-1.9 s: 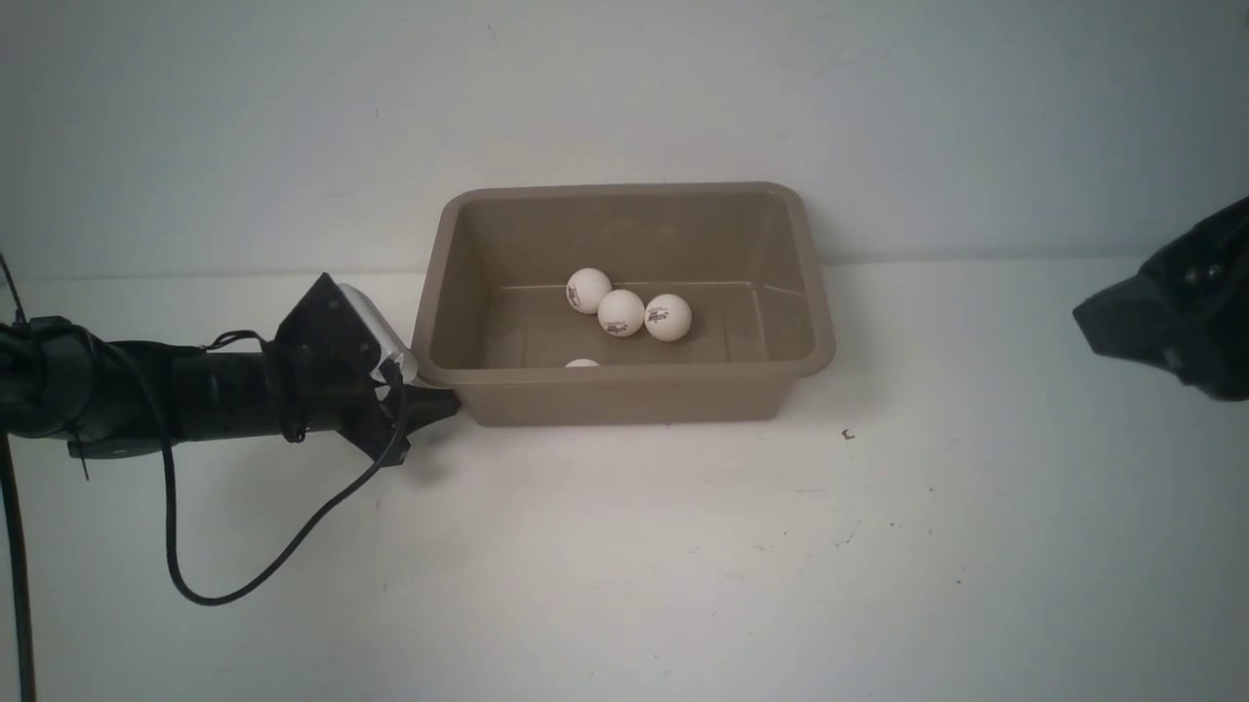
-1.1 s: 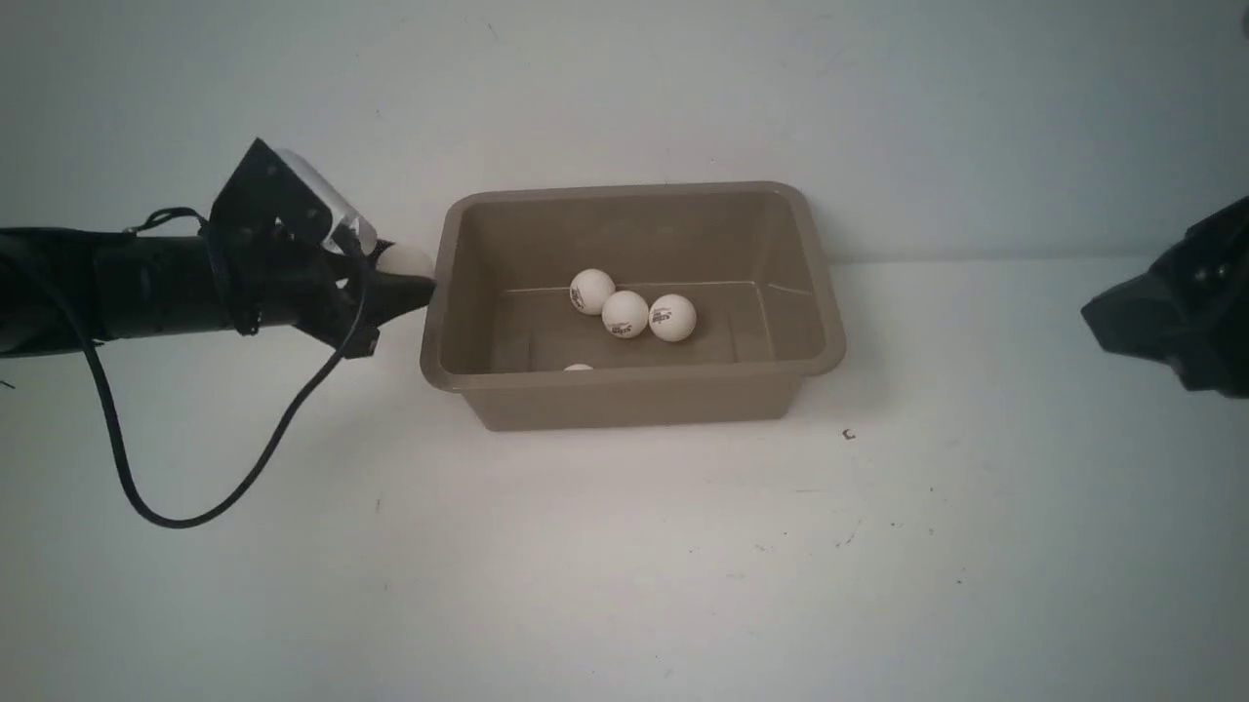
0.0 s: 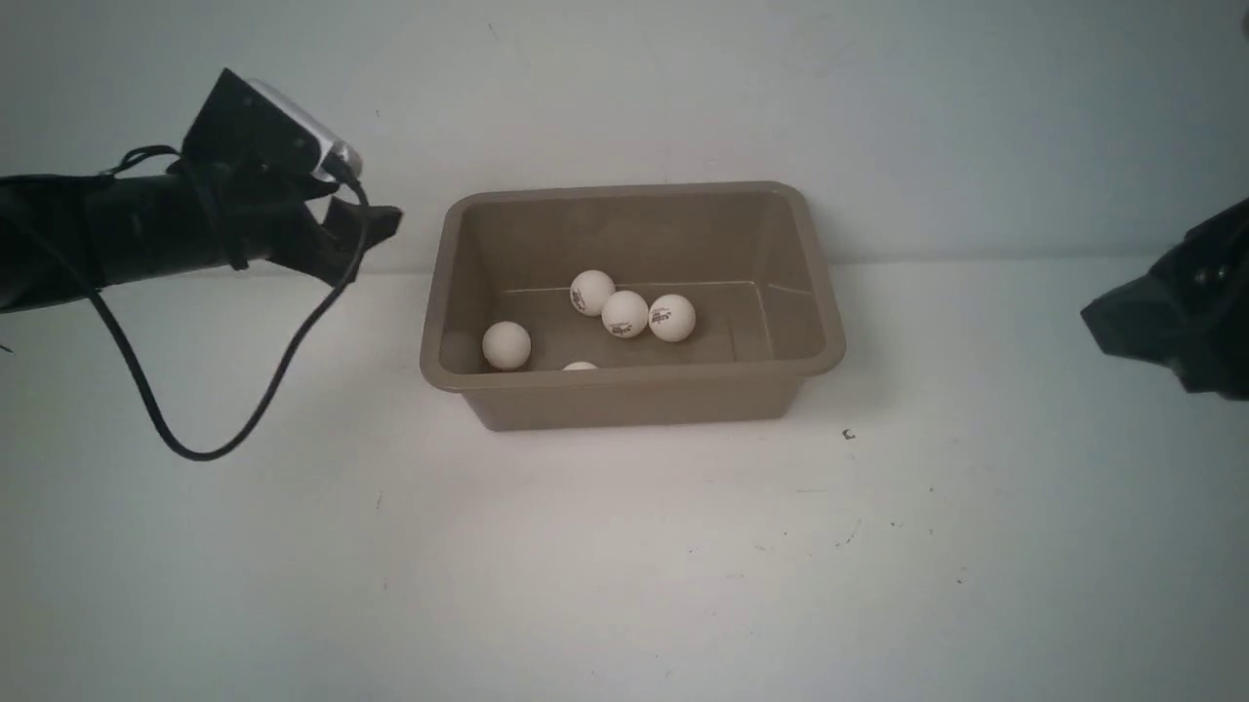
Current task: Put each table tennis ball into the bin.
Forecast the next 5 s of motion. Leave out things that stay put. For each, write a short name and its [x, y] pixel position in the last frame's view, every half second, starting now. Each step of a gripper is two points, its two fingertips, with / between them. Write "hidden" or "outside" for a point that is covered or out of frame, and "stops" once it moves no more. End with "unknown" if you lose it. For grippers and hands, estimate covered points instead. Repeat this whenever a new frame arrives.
white table tennis ball: hidden hidden hidden hidden hidden [396, 242] [527, 255] [614, 318] [681, 280] [722, 279] [736, 277]
robot's left gripper: [354, 182]/[400, 219] [369, 270]/[396, 319] [404, 296]/[431, 338] [417, 287]/[443, 327] [449, 317]/[470, 350] [360, 228]/[382, 254] [541, 248]/[555, 282] [536, 209]/[573, 259] outside outside outside
robot's right gripper: [1110, 324]/[1198, 262] [1108, 342]/[1195, 280] [1103, 355]/[1189, 295] [1103, 355]/[1189, 295] [1090, 353]/[1176, 295] [1089, 355]/[1175, 296] [1090, 359]/[1175, 301] [1104, 338]/[1191, 277] outside outside outside

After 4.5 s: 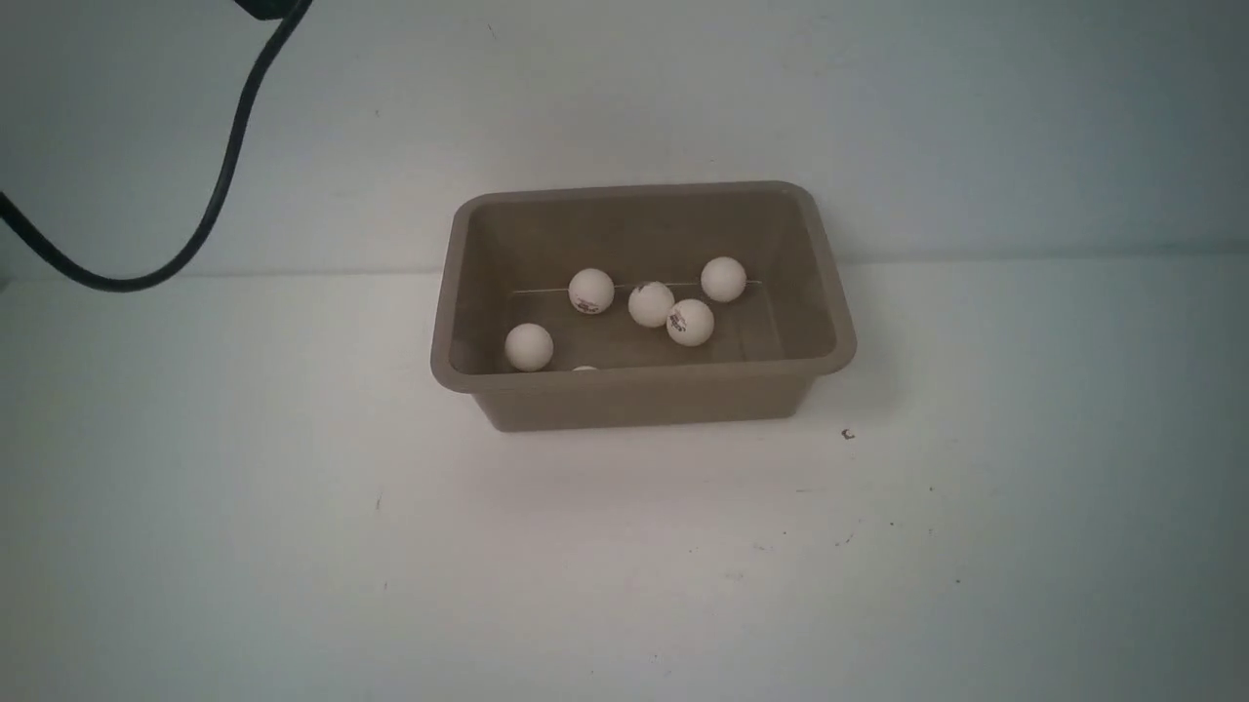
robot's left gripper: outside outside outside outside outside outside outside outside outside [176, 134]/[265, 147] outside
robot's right gripper: outside outside outside/[1237, 682] outside outside stops

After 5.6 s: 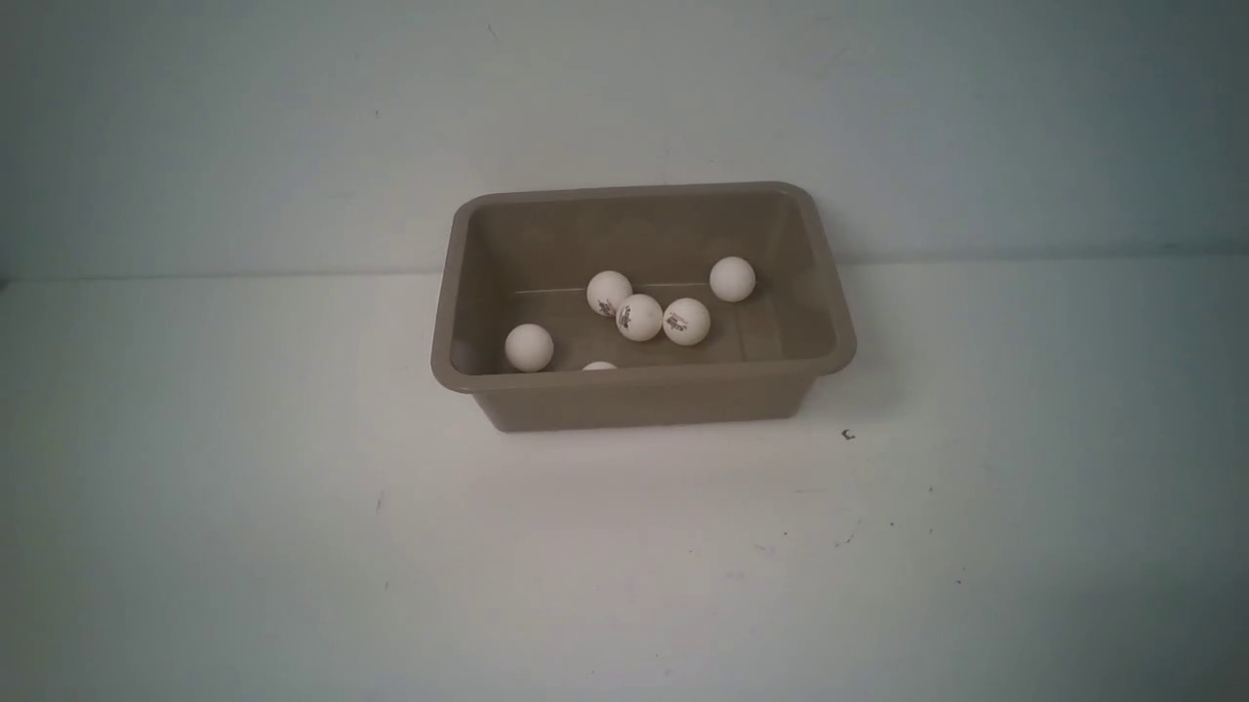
robot's left gripper: outside outside/[100, 649] [21, 696]/outside outside outside stops

